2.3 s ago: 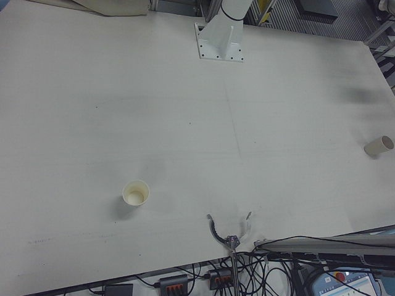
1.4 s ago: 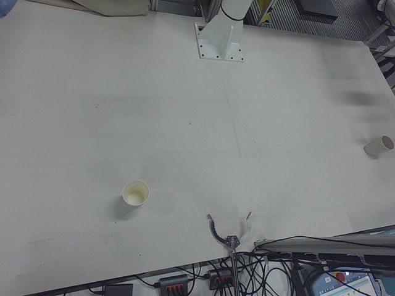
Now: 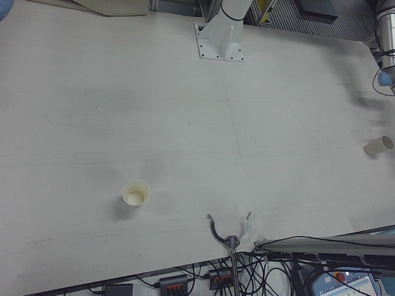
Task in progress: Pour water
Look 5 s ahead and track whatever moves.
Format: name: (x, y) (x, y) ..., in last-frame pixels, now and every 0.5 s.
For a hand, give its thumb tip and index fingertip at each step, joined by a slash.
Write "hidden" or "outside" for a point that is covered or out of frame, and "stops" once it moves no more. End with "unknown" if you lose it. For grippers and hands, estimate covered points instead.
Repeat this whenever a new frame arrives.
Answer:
beige paper cup: (378, 146) (378, 146) (378, 146) (378, 145) (377, 145) (377, 145) (376, 145) (376, 142) (381, 139) (384, 138) (386, 137)
right robot hand: outside outside outside (371, 132)/(394, 166) (369, 132)/(394, 166) (366, 132)/(394, 166) (367, 130)/(379, 155) (365, 131)/(374, 149) (370, 128)/(381, 146) (374, 126)/(385, 145) (377, 124)/(389, 144)

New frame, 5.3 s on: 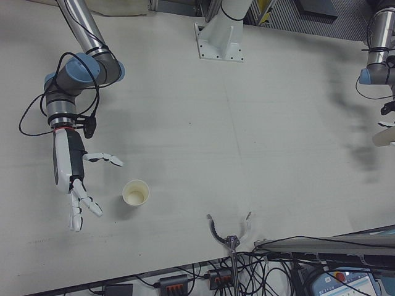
left robot hand: (123, 165)/(101, 215) (128, 167)/(107, 214) (133, 170)/(113, 213) (137, 173)/(118, 213) (138, 176)/(119, 215) (139, 178)/(121, 215) (139, 179)/(123, 214) (140, 180)/(127, 213) (150, 182)/(137, 215) (156, 183)/(144, 215) (151, 183)/(141, 213)

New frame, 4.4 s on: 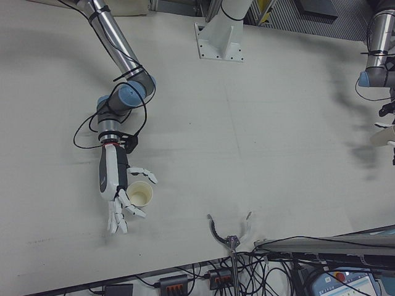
white paper cup: (139, 194) (139, 195) (138, 196) (138, 196) (140, 193) (142, 190) (148, 188) (159, 184) (190, 162) (211, 147) hidden
beige paper cup: (386, 136) (385, 136) (385, 136) (385, 136) (385, 136) (385, 136) (385, 136) (380, 135) (340, 131) (304, 125) (275, 114)
left robot hand: (157, 183)/(145, 216) (152, 183)/(142, 213) (149, 183)/(138, 213) (150, 184)/(135, 218) (152, 183)/(141, 211) (154, 183)/(147, 205) (161, 181)/(153, 202) (171, 176)/(163, 199) (192, 149)/(195, 183) (221, 118)/(234, 156) (270, 81)/(287, 104)
right robot hand: (375, 124)/(388, 142) (375, 124)/(388, 142) (375, 123)/(388, 142) (375, 124)/(388, 142) (375, 124)/(387, 143) (375, 124)/(387, 143) (374, 124)/(387, 142) (369, 123)/(382, 141) (330, 118)/(338, 136) (295, 113)/(298, 130) (269, 105)/(268, 122)

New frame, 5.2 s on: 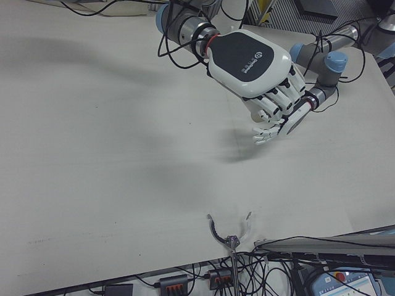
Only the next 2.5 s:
beige paper cup: (265, 111) (262, 109) (261, 108) (270, 109) (307, 122) (343, 134)
left robot hand: (285, 69)/(304, 88) (285, 81)/(304, 96) (286, 89)/(304, 103) (289, 81)/(306, 97) (242, 85)/(260, 113) (191, 92)/(212, 132)
right robot hand: (260, 102)/(258, 119) (258, 100)/(255, 118) (257, 99)/(254, 117) (265, 101)/(265, 119) (299, 110)/(303, 130) (330, 119)/(337, 140)

